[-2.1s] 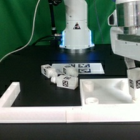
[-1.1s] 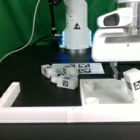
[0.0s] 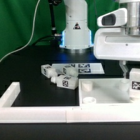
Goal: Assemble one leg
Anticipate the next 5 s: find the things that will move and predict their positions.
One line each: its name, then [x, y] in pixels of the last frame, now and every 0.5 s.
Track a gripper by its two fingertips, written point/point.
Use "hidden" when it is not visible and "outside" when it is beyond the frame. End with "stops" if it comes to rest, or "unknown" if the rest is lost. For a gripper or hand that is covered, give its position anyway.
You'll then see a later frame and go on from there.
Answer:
white table leg with markers: [136, 85] [138, 85] [139, 86] stops
gripper: [132, 78]/outside [136, 78]/outside [139, 78]/outside [132, 77]/outside [129, 79]/outside [138, 81]/outside [138, 81]/outside outside [131, 78]/outside [127, 80]/outside [129, 81]/outside

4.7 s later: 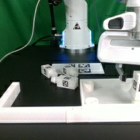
gripper: [127, 81]/outside [135, 81]/outside [137, 81]/outside [139, 81]/outside [131, 80]/outside [128, 80]/outside [133, 82]/outside [134, 81]/outside outside outside [129, 80]/outside

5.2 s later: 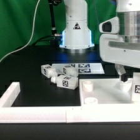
gripper: [127, 81]/outside [129, 83]/outside [135, 83]/outside [137, 83]/outside [139, 83]/outside [137, 82]/outside [131, 84]/outside [135, 86]/outside [136, 85]/outside [139, 85]/outside outside

